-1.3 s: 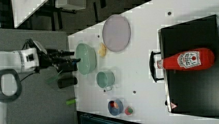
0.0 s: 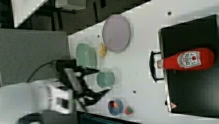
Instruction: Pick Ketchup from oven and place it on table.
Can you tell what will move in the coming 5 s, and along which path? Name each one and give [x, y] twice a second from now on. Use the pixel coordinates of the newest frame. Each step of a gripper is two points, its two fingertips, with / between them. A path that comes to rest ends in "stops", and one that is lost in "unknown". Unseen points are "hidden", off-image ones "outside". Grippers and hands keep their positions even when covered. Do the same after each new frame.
red ketchup bottle: [188, 60] [188, 60] [188, 60] [188, 61] [189, 63] [184, 63] [156, 57] [125, 54] [89, 56] [97, 60] [113, 64]
black robot gripper: [99, 71]/[110, 90] [130, 64]/[139, 85] [161, 57]/[167, 80] [176, 55]/[180, 76] [179, 56]/[183, 74] [177, 56]/[181, 70] [154, 49]/[159, 65] [125, 47]/[131, 61] [90, 50]/[97, 60] [98, 55]/[104, 63] [114, 60]/[119, 68]

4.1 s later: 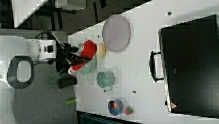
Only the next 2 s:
red ketchup bottle: [83, 57] [100, 61] [116, 65] [128, 70] [135, 74]
black robot gripper: [84, 51]/[92, 59] [100, 56]/[107, 64] [117, 60]/[122, 69] [125, 64]/[130, 74] [125, 65]/[130, 78]

